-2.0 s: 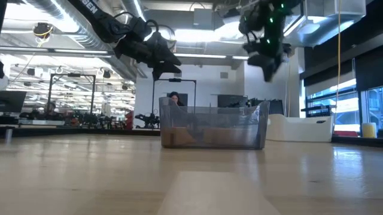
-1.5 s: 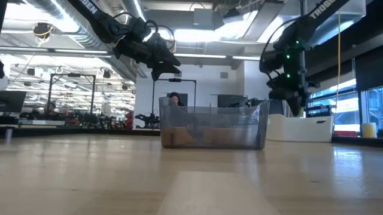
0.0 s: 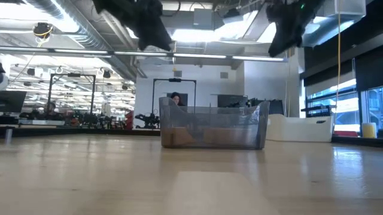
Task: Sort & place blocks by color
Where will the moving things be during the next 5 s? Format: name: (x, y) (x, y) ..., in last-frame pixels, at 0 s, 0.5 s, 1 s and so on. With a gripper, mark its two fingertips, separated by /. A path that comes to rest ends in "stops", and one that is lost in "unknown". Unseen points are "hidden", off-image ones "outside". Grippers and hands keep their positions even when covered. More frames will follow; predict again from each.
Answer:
robot's left gripper: (172, 48)/(173, 42) (147, 35)/(145, 22) (129, 16)/outside (130, 7)/outside outside outside outside outside outside outside outside
robot's right gripper: (268, 53)/(270, 56) outside/(280, 10) outside outside outside outside outside outside outside outside outside

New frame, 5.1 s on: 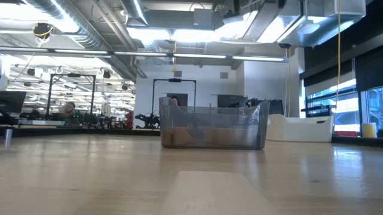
tan wooden block: (215, 198) (215, 198) (215, 198) (215, 198) (215, 198) (215, 198) (215, 198) (215, 198) (215, 198) (215, 198) (227, 188)
robot's right gripper: outside/(240, 5) (257, 50)/(202, 45) (211, 137)/(151, 121) (167, 126)/(112, 106) (155, 123)/(122, 111) (143, 123)/(93, 100) (259, 134)/(159, 115) (258, 154)/(156, 134) (275, 186)/(157, 164) outside (253, 179)/(199, 175)

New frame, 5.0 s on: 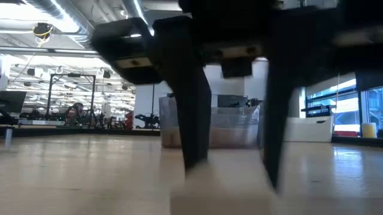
tan wooden block: (227, 188) (184, 36) hidden hidden hidden hidden hidden hidden hidden hidden hidden
robot's right gripper: (253, 179)/(199, 175) (209, 41)/(187, 44) outside outside outside outside outside outside outside outside outside

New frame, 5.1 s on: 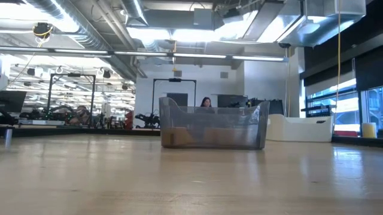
robot's left gripper: outside outside outside outside outside outside outside outside (65, 1)/(65, 1) (70, 30)/(70, 30) (84, 41)/(83, 41)
robot's right gripper: outside outside outside outside (306, 15)/(306, 15) (305, 29)/(305, 29) (301, 40)/(301, 40) (301, 40)/(301, 40) (301, 42)/(301, 42) (301, 47)/(301, 47) (301, 51)/(301, 51)

